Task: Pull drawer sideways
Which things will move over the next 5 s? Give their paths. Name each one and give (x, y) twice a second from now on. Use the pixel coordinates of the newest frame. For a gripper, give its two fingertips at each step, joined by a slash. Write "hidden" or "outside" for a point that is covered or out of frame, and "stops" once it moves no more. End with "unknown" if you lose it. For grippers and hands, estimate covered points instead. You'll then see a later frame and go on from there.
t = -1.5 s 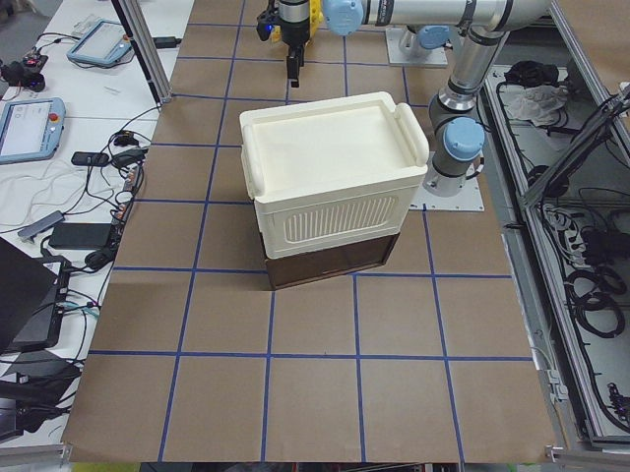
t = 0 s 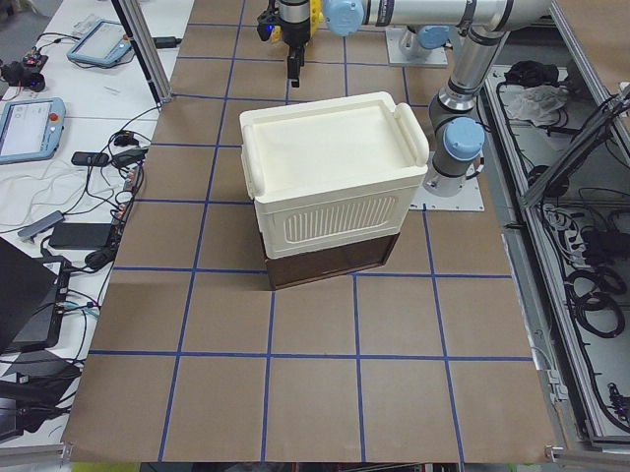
black two-finger gripper: (295, 88)/(294, 81) (296, 90)/(295, 83) (296, 92)/(295, 85) (297, 94)/(296, 86) (297, 96)/(296, 88) (297, 105)/(296, 97) (295, 121)/(294, 113) (294, 136)/(293, 128) (295, 147)/(294, 139) (298, 154)/(297, 146) (300, 158)/(299, 151)

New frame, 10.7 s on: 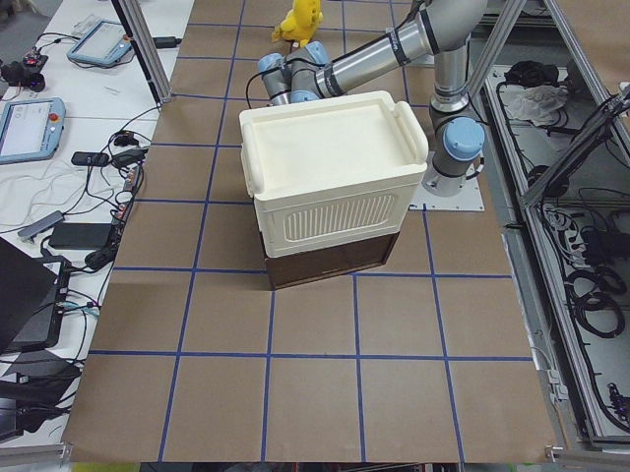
black two-finger gripper: (301, 159)/(300, 156) (300, 156)/(300, 154) (300, 154)/(299, 151) (299, 150)/(298, 147) (299, 145)/(298, 142) (298, 141)/(297, 138) (299, 138)/(298, 135) (299, 135)/(298, 132) (300, 133)/(299, 128) (298, 126)/(297, 120) (293, 112)/(292, 105)

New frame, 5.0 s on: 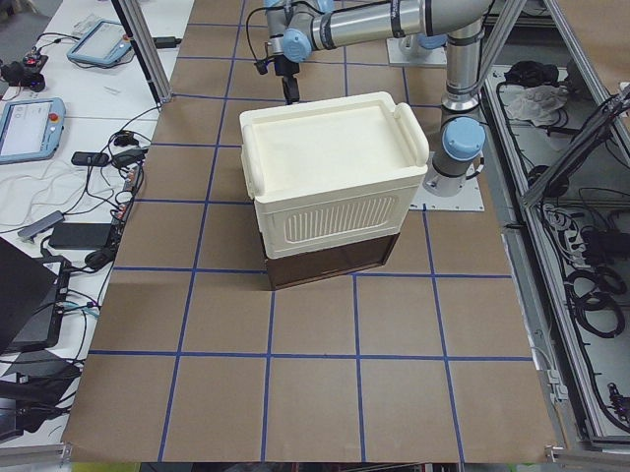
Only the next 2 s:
black two-finger gripper: (293, 112)/(292, 105) (287, 90)/(286, 82) (286, 77)/(286, 70) stops

